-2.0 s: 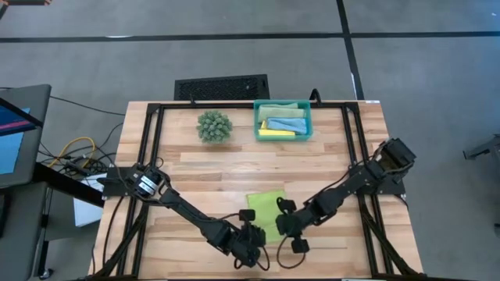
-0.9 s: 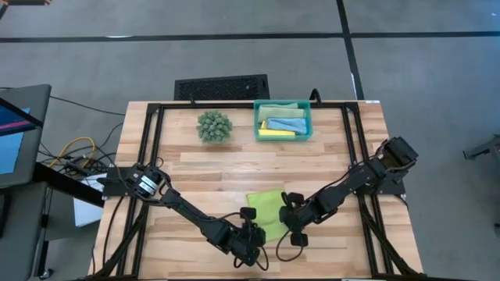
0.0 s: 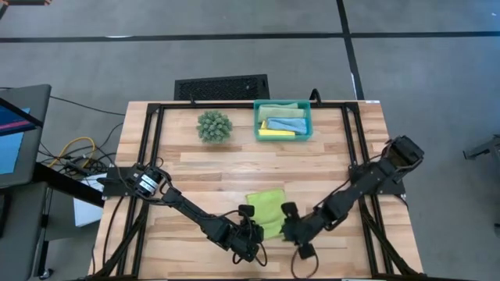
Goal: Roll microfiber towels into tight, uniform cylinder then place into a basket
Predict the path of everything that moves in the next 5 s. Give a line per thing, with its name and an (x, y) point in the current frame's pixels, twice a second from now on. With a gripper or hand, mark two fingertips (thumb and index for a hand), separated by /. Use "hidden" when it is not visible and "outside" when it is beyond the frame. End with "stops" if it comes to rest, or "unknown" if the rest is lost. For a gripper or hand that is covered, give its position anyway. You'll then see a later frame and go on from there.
robot's left gripper: (258, 227)/(258, 229) (258, 227)/(258, 229) (262, 226)/(262, 228) (260, 233)/(260, 233) (259, 239)/(259, 239) (255, 239)/(255, 239) (256, 235)/(256, 235) (257, 243)/(257, 243) (260, 243)/(260, 243) (257, 220)/(257, 220) (256, 221)/(256, 221)
robot's right gripper: (283, 237)/(281, 230) (273, 240)/(269, 229) (272, 234)/(272, 234) (275, 241)/(274, 240) (273, 237)/(273, 236) (271, 230)/(270, 228) (272, 231)/(271, 230) (268, 224)/(268, 223) (268, 218)/(268, 217) (268, 219)/(266, 211) (271, 212)/(270, 208)

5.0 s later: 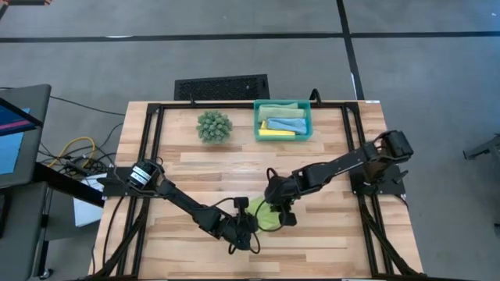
robot's left gripper: (256, 221)/(256, 221) (261, 220)/(261, 220) (258, 218)/(258, 218) (265, 220)/(265, 220) (270, 214)/(270, 214) (267, 214)/(267, 214) (267, 215)/(267, 215) (258, 215)/(258, 215) (256, 216)/(256, 216) (259, 220)/(259, 220) (259, 225)/(259, 225)
robot's right gripper: (271, 212)/(270, 208) (278, 210)/(277, 208) (281, 213)/(281, 210) (282, 210)/(281, 205) (285, 232)/(279, 221) (279, 229)/(274, 220) (275, 221)/(274, 218) (278, 231)/(277, 229) (275, 227)/(275, 226) (271, 216)/(270, 215) (272, 221)/(272, 219)

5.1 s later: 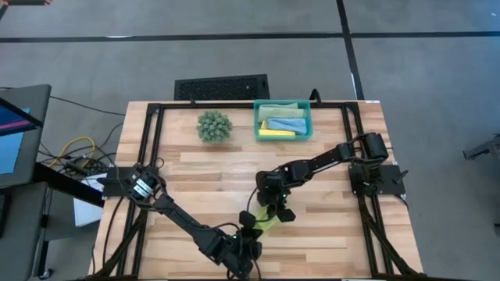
robot's left gripper: (261, 229)/(261, 229) (263, 230)/(263, 230) (254, 212)/(254, 212) (251, 211)/(251, 211) (255, 212)/(255, 212) (246, 208)/(246, 208) (252, 213)/(252, 213) stops
robot's right gripper: (270, 220)/(269, 218) (269, 217)/(264, 209) (271, 218)/(265, 209) (278, 214)/(274, 208) (276, 207)/(275, 206) (277, 207)/(276, 205) (271, 211)/(266, 204) (277, 204)/(275, 199) (265, 206)/(263, 201) (261, 212)/(257, 200) (264, 212)/(261, 205)

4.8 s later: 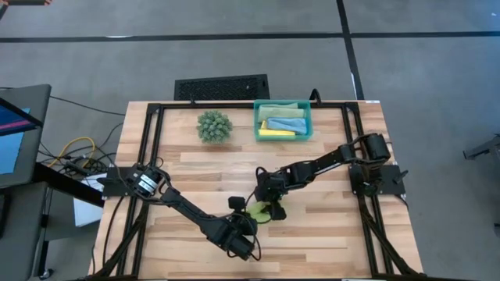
lime green microfiber towel: (260, 212) (260, 211) (267, 193) (276, 153) (279, 112) (273, 115) stops
robot's left gripper: (248, 214)/(248, 214) (237, 209)/(237, 209) (224, 209)/(224, 209) (224, 209)/(224, 209) (226, 203)/(226, 203) (231, 201)/(231, 201) (231, 202)/(231, 202) (231, 202)/(231, 202) (233, 204)/(233, 204) (237, 207)/(237, 207) (262, 232)/(262, 232)
robot's right gripper: (264, 214)/(260, 204) (264, 211)/(264, 210) (273, 216)/(273, 215) (282, 145)/(282, 143) (280, 108)/(281, 106) (272, 117)/(272, 116) (270, 121)/(271, 115) (270, 121)/(272, 113) (270, 120)/(271, 118) (278, 117)/(281, 106) (301, 166)/(300, 165)

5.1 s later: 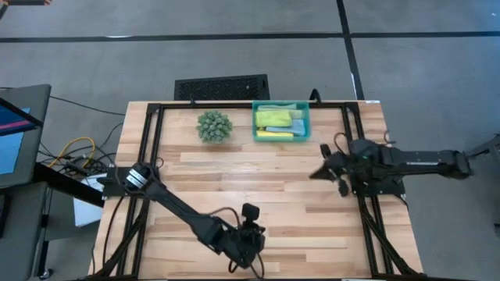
robot's left gripper: (263, 229)/(263, 229) (267, 207)/(267, 207) (233, 171)/(233, 171) (189, 161)/(189, 161) (190, 165)/(190, 165) (195, 162)/(195, 162) stops
robot's right gripper: (308, 175)/(307, 175) (324, 195)/(324, 194) (326, 200)/(326, 199) (326, 200)/(326, 199) (327, 201)/(327, 201) (323, 195)/(323, 194) (315, 176)/(315, 175) (313, 169)/(313, 168) stops

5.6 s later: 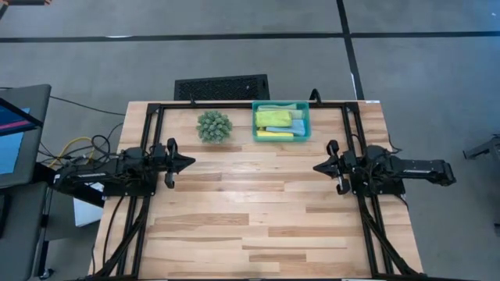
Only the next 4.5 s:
human hand: outside outside outside outside outside (84, 222)/(96, 211) (62, 255)/(74, 244) (36, 279)/(52, 270) (11, 251)/(24, 246) (1, 242)/(13, 238)

